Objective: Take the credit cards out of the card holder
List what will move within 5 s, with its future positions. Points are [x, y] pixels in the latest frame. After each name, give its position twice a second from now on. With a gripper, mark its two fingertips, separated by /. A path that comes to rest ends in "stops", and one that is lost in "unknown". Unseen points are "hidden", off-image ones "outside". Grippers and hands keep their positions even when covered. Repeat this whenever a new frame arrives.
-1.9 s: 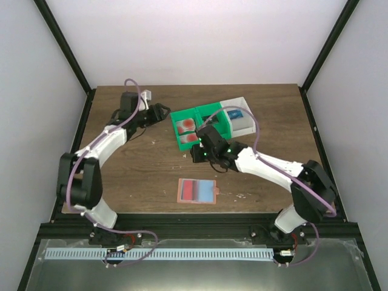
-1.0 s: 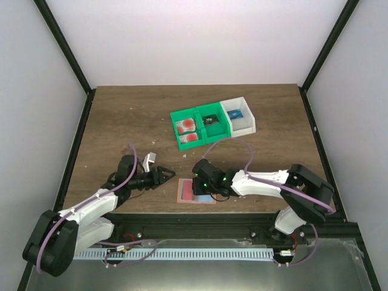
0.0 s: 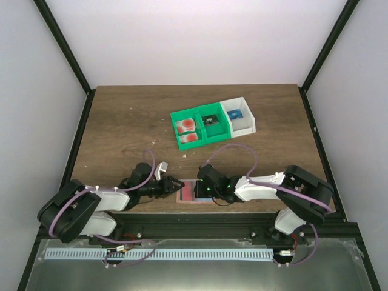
red and white card: [188, 190] [188, 190] [189, 190] [190, 190] [191, 189] [195, 192] [201, 193] [207, 196] [208, 196] [206, 195] [204, 195]
robot's left gripper: [180, 185]/[185, 183] [181, 187]/[186, 184] [182, 186]/[186, 184] [185, 186]/[190, 184] [187, 184]/[192, 181] [192, 186]/[197, 184] [199, 184]/[204, 182] [207, 189]/[212, 188] [192, 174]/[198, 172] [189, 186]/[194, 184] [193, 192]/[198, 190]
robot's right gripper: [197, 183]/[197, 183] [197, 183]/[197, 183] [197, 183]/[197, 183] [198, 183]/[199, 183] [198, 183]/[200, 184] [202, 183]/[203, 183] [206, 185]/[207, 185] [218, 177]/[220, 177] [217, 184]/[220, 185] [211, 187]/[214, 188] [209, 187]/[212, 187]

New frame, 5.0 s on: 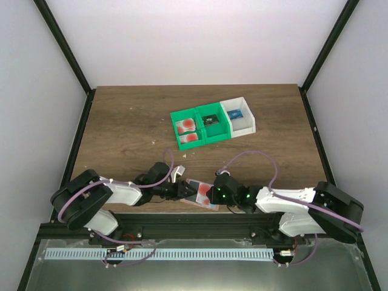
red and white card: [204, 195] [204, 195] [204, 194] [200, 190] [196, 185] [197, 183] [201, 184] [204, 193] [204, 197] [204, 197] [206, 186]
robot's left gripper: [193, 191]/[198, 190] [199, 194]/[202, 193] [201, 193]/[201, 193] [200, 192]/[200, 192] [195, 188]/[195, 188] [191, 176]/[191, 176] [195, 179]/[195, 179] [197, 192]/[197, 192] [197, 196]/[197, 196] [198, 194]/[197, 196] [183, 159]/[193, 170]
robot's right gripper: [209, 187]/[212, 187] [209, 187]/[212, 187] [209, 187]/[212, 187] [210, 187]/[212, 187] [210, 187]/[212, 187] [211, 185]/[214, 185] [214, 170]/[221, 168] [218, 178]/[225, 175] [213, 184]/[217, 181] [214, 185]/[214, 185] [217, 179]/[217, 179]

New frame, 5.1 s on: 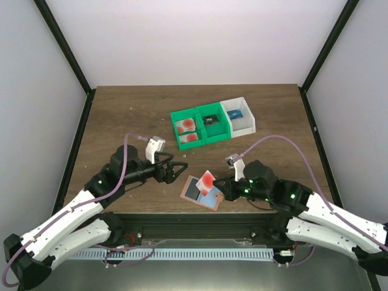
red and white card: [206, 182] [207, 154] [203, 126] [196, 122] [190, 121] [185, 116] [183, 120] [184, 121] stops
robot's left gripper: [173, 153]/[187, 163] [159, 154]/[177, 162] [157, 154]/[175, 162] [157, 154]/[176, 162] [157, 154]/[175, 162] [157, 154]/[175, 162] [157, 154]/[175, 162] [156, 154]/[175, 162] [156, 154]/[175, 163] [157, 155]/[176, 163] [170, 164]/[183, 169]
robot's right gripper: [216, 174]/[216, 174] [217, 148]/[217, 148] [213, 121]/[213, 121] [200, 114]/[200, 114] [199, 116]/[199, 116] [192, 111]/[192, 111] [190, 114]/[191, 114] [190, 114]/[193, 115] [191, 110]/[196, 112] [191, 103]/[200, 106] [207, 126]/[216, 129]

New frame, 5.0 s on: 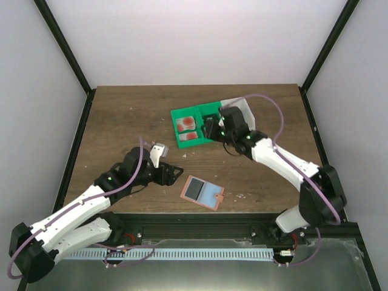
robot's left gripper: [169, 164]/[183, 168] [179, 182]/[189, 183] [181, 188]/[190, 188] [181, 192]/[189, 192] [188, 198]/[192, 198] [185, 189]/[189, 189] [186, 189]/[188, 189] [190, 192]/[190, 192] stops
robot's right gripper: [206, 122]/[215, 125] [209, 168]/[218, 171] [203, 191]/[213, 193] [209, 188]/[221, 189] [209, 181]/[221, 181] [207, 177]/[218, 178] [203, 171]/[215, 172] [201, 181]/[207, 181] [201, 185]/[206, 186] stops

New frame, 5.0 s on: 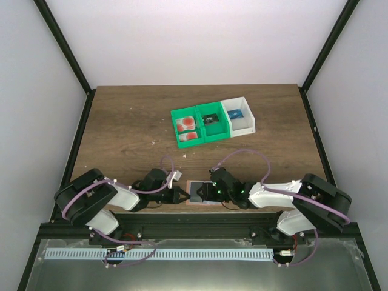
black card: [197, 192] [197, 192] [198, 192] [198, 193] [198, 192] [199, 192] [200, 192] [202, 192] [204, 192] stops
robot's left gripper: [191, 195]/[191, 195] [192, 195]/[192, 195] [192, 195]/[192, 195] [192, 195]/[192, 195] [192, 195]/[192, 195] [192, 195]/[192, 195] [193, 195]/[193, 195] [193, 195]/[193, 195] [193, 195]/[193, 195] [193, 195]/[193, 195] [196, 188]/[197, 188]
robot's right gripper: [200, 185]/[205, 186] [203, 187]/[206, 187] [205, 187]/[205, 187] [206, 189]/[207, 189] [207, 188]/[207, 188] [207, 188]/[207, 188] [208, 188]/[208, 188] [210, 188]/[210, 188] [212, 188]/[212, 188] [215, 189]/[215, 189] [216, 190]/[216, 190]

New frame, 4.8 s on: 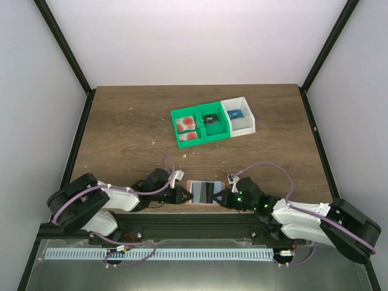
black card: [207, 193] [207, 193] [209, 192] [213, 191] [212, 185] [206, 175] [195, 177] [184, 182] [177, 187] [178, 184] [177, 174]
robot's left gripper: [193, 194]/[194, 194] [197, 191]/[199, 191] [198, 195]/[199, 195] [198, 195]/[200, 195] [196, 189]/[201, 189] [183, 171]/[189, 165] [177, 180]/[179, 169] [176, 183]/[176, 171] [174, 185]/[174, 175] [171, 182]/[171, 182] [169, 171]/[169, 171]
robot's right gripper: [216, 190]/[216, 190] [216, 190]/[216, 190] [217, 189]/[217, 189] [222, 187]/[222, 187] [223, 185]/[223, 185] [215, 172]/[215, 172] [203, 173]/[203, 173] [195, 178]/[195, 178] [189, 183]/[189, 183] [189, 182]/[189, 182] [193, 180]/[202, 172]

